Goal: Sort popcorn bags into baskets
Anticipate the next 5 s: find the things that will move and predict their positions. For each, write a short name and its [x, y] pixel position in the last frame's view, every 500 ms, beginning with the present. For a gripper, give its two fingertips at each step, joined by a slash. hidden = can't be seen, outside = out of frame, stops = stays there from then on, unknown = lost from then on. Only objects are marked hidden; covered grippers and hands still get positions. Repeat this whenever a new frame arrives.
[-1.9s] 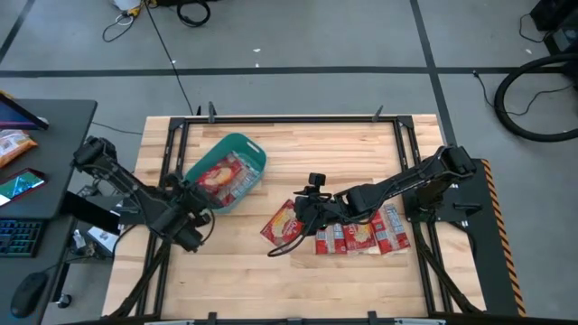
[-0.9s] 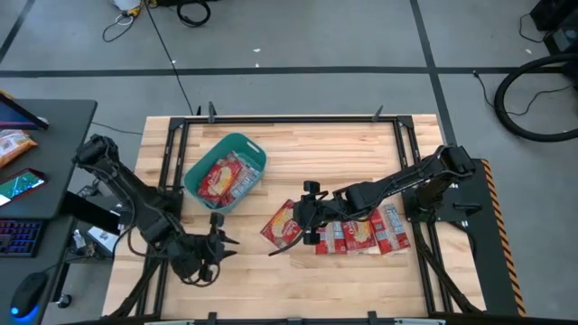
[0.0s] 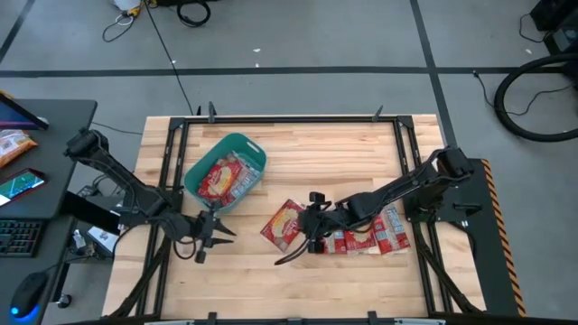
red popcorn bag: [284, 225] [284, 225] [284, 225] [282, 224] [276, 218] [267, 211] [245, 193] [223, 176] [223, 172] stops
robot's left gripper: [236, 236]/[235, 242] [239, 230]/[239, 236] [241, 232]/[240, 238] [241, 233]/[240, 240] [242, 230]/[241, 239] [241, 222]/[241, 232] [232, 232]/[230, 243] [229, 236]/[227, 247] stops
robot's right gripper: [298, 231]/[299, 220] [290, 244]/[288, 233] [300, 239]/[294, 225] [296, 231]/[294, 226] [289, 227]/[289, 227] [281, 217]/[281, 216] [256, 199]/[256, 198] [236, 181]/[236, 180] [239, 177]/[236, 169] [255, 183]/[252, 173] [299, 201]/[297, 191]

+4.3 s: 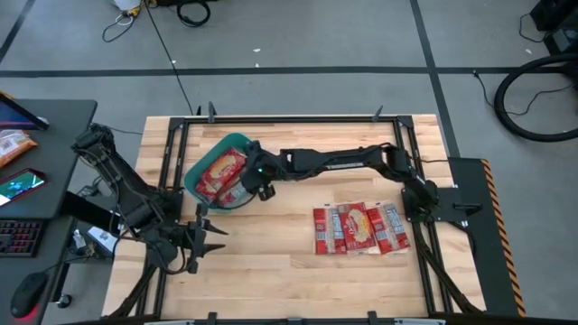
red popcorn bag with barcode: [330, 230] [330, 230] [330, 230] [329, 230] [320, 233] [306, 237] [302, 237] [300, 236] [299, 235] [287, 222] [280, 214]
robot's left gripper: [228, 235]/[227, 246] [228, 235]/[227, 246] [228, 235]/[227, 246] [229, 234]/[227, 246] [229, 231]/[228, 243] [229, 231]/[229, 242] [231, 227]/[231, 238] [234, 226]/[234, 237] [241, 233]/[241, 244] [245, 235]/[244, 246] [246, 233]/[245, 244]
robot's right gripper: [245, 177]/[241, 167] [283, 193]/[280, 183] [316, 212]/[313, 202] [338, 221]/[338, 211] [296, 242]/[294, 232] [304, 241]/[302, 231] [315, 247]/[313, 237] [286, 230]/[284, 219] [307, 258]/[303, 249] [281, 249]/[277, 239] [285, 245]/[281, 235]

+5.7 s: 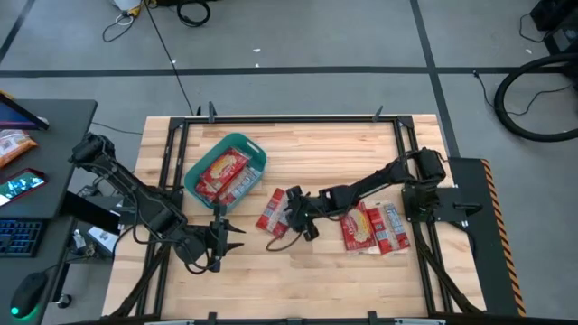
red popcorn bag with barcode: [279, 213] [279, 212] [280, 209] [275, 210] [273, 213] [272, 216] [271, 218] [271, 216] [255, 196] [232, 177] [224, 173]
robot's left gripper: [246, 233]/[245, 244] [246, 235]/[244, 246] [247, 239]/[245, 250] [252, 235]/[251, 247] [257, 229]/[256, 243] [259, 224]/[259, 238] [259, 224]/[259, 227] [257, 223]/[257, 224] [247, 201]/[247, 203] [216, 175]/[217, 176] [206, 179]/[210, 184]
robot's right gripper: [289, 225]/[284, 212] [293, 220]/[289, 212] [290, 220]/[290, 220] [282, 221]/[282, 221] [280, 224]/[279, 224] [277, 225]/[277, 225] [275, 229]/[275, 228] [284, 213]/[284, 208] [299, 202]/[300, 197] [310, 204]/[310, 199] [309, 206]/[309, 201]

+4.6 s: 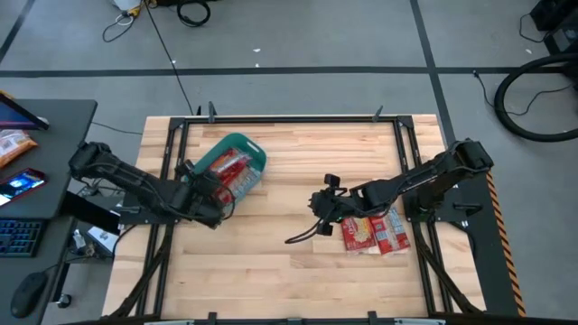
red popcorn bag: [357, 227] [357, 227] [357, 227] [322, 237] [283, 247] [278, 248] [278, 248] [274, 244] [270, 238] [258, 227] [233, 207]
robot's left gripper: [212, 176]/[213, 177] [208, 180]/[213, 188] [239, 197]/[242, 207] [253, 214]/[253, 225] [262, 227]/[261, 238] [265, 240]/[265, 251] [255, 252]/[250, 261] [259, 242]/[253, 248] [258, 245]/[258, 246] [251, 223]/[251, 223] [238, 198]/[238, 198]
robot's right gripper: [309, 205]/[310, 201] [311, 208]/[311, 203] [352, 216]/[353, 212] [350, 230]/[352, 227] [319, 230]/[319, 225] [320, 224]/[321, 220] stops

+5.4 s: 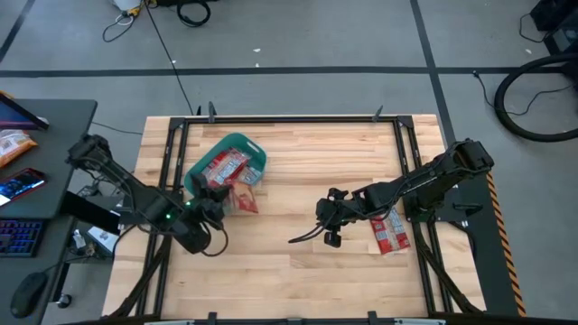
red popcorn bag: [234, 197] [228, 179] [222, 169] stops
red popcorn bag with barcode: [388, 228] [388, 228] [388, 228] [388, 228] [388, 229] [362, 234] [320, 238] [313, 239] [305, 239] [293, 236] [273, 227]
robot's left gripper: [233, 186]/[233, 186] [219, 156]/[219, 156] [203, 171]/[203, 171] [201, 167]/[202, 174] [196, 153]/[200, 161] [235, 226]/[233, 235] [238, 240]/[235, 249] [242, 247]/[239, 255] [243, 250]/[241, 258] [248, 246]/[246, 255] [247, 246]/[245, 255]
robot's right gripper: [316, 225]/[317, 220] [316, 225]/[317, 220] [317, 226]/[317, 221] [344, 225]/[346, 220] [389, 221]/[391, 218] [373, 228]/[374, 226] [311, 231]/[311, 228] [338, 246]/[338, 243] [337, 247]/[337, 244] [301, 234]/[301, 231] [293, 230]/[293, 227]

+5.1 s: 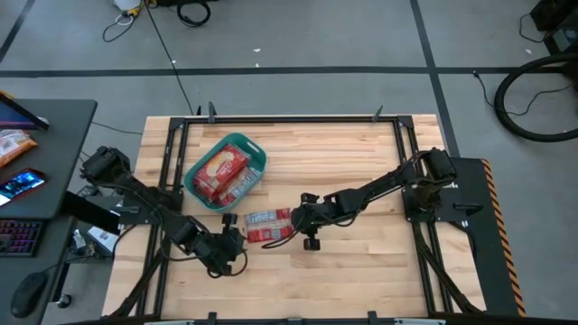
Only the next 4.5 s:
red popcorn bag with barcode: [269, 226] [269, 226] [269, 226] [269, 226] [269, 226] [270, 220] [269, 202] [255, 182] [219, 158] [221, 160]
robot's left gripper: [248, 241]/[247, 251] [251, 232]/[251, 249] [253, 236]/[252, 253] [262, 242]/[260, 255] [257, 230]/[256, 244] [253, 231]/[253, 234] [255, 223]/[255, 223] [243, 185]/[243, 185] [211, 173]/[211, 174] [222, 178]/[225, 183]
robot's right gripper: [295, 230]/[294, 227] [300, 230]/[300, 228] [300, 229]/[300, 226] [305, 228]/[305, 225] [306, 228]/[306, 225] [305, 229]/[305, 226] [317, 221]/[317, 219] [321, 217]/[321, 214] stops

